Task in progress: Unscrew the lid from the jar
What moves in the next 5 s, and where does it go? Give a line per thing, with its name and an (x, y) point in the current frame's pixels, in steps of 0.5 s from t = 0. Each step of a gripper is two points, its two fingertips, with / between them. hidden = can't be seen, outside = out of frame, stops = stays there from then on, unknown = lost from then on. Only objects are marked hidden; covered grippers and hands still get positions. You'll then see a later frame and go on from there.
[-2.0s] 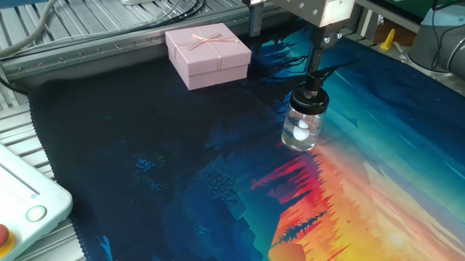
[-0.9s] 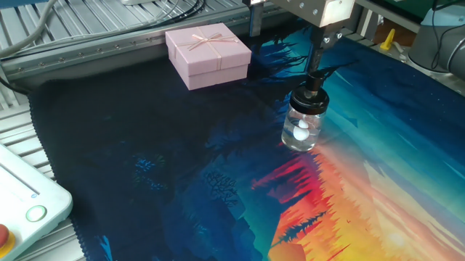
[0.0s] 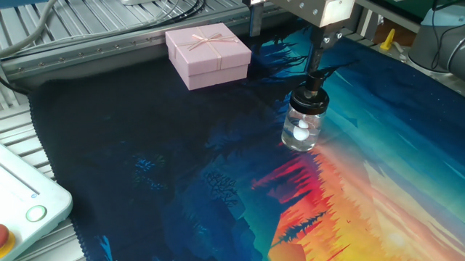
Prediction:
robot gripper: (254, 35)/(311, 71) (256, 36)/(312, 72) (270, 39)/(315, 72) (276, 42)/(314, 67) (283, 46)/(305, 60) (290, 51)/(296, 56) (288, 51)/(295, 55) (286, 53)/(293, 56) (284, 56)/(292, 60) (281, 58)/(288, 61) (275, 58)/(283, 61)

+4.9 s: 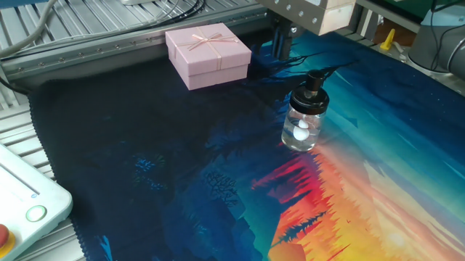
robot gripper: (276, 57)/(283, 60) (272, 63)/(280, 66) (275, 67)/(283, 69) (283, 69)/(291, 71) (290, 68)/(299, 70) (291, 66)/(299, 68) (286, 64)/(294, 66) (283, 61)/(292, 63) (281, 59)/(290, 62) (283, 59)/(292, 61) (291, 57)/(300, 59)

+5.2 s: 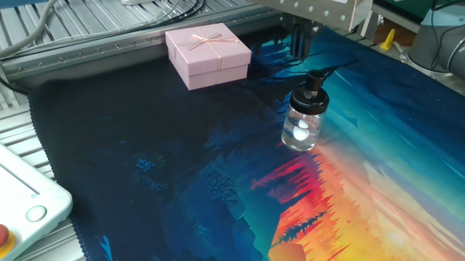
robot gripper: (294, 57)/(303, 59) (298, 57)/(306, 60) (287, 65)/(294, 69) (286, 81)/(292, 86) (287, 83)/(293, 88) (290, 84)/(296, 88) (299, 79)/(306, 83) (306, 68)/(313, 72) (315, 61)/(324, 65) (318, 58)/(333, 61) (307, 60)/(339, 67)

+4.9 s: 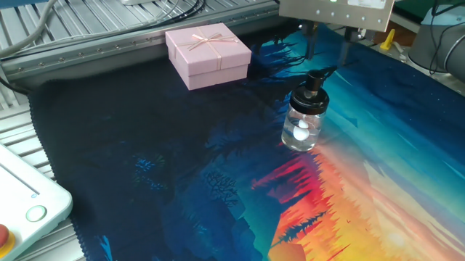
robot gripper: (309, 59)/(341, 66) (298, 65)/(330, 72) (297, 72)/(329, 76) (299, 73)/(331, 76) (301, 75)/(333, 77) (302, 76)/(333, 77) (304, 78)/(329, 79) (303, 78)/(325, 79) (301, 81)/(323, 83) stops

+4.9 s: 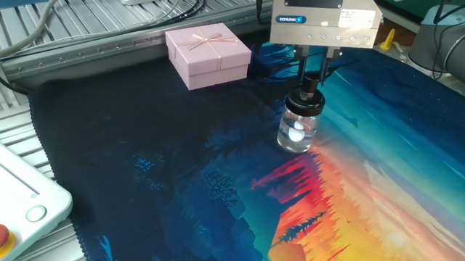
black lid with white spoon: (305, 100) (305, 100) (306, 100) (306, 100) (305, 99) (303, 99) (302, 99) (300, 99) (297, 98) (294, 97) (294, 92)
clear glass jar: (299, 126) (299, 126) (299, 126) (299, 126) (299, 126) (296, 125) (295, 125) (293, 125) (290, 125) stops
robot gripper: (300, 82)/(322, 84) (301, 83)/(322, 84) (301, 83)/(322, 83) (302, 83)/(323, 83) (300, 82)/(321, 80) (298, 83)/(319, 79) (297, 84)/(316, 77) (296, 84)/(313, 76) (295, 83)/(309, 74) (294, 82)/(305, 72) (295, 77)/(304, 66)

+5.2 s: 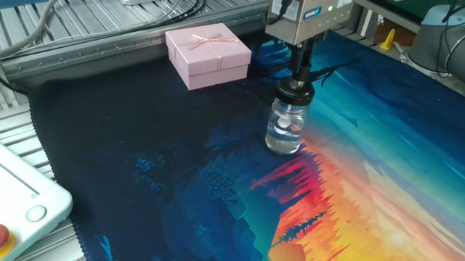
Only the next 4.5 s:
black lid with white spoon: (294, 89) (303, 78) (299, 77) (294, 76) (289, 79) (288, 82) (289, 83) (290, 80) (297, 82) (294, 89)
robot gripper: (296, 75)/(304, 64) (304, 63)/(313, 54) (298, 61)/(310, 54) (291, 58)/(306, 53) (286, 60)/(304, 56) (285, 62)/(303, 59) (286, 63)/(304, 60) (285, 60)/(306, 58) (289, 62)/(313, 62) (288, 67)/(310, 70)

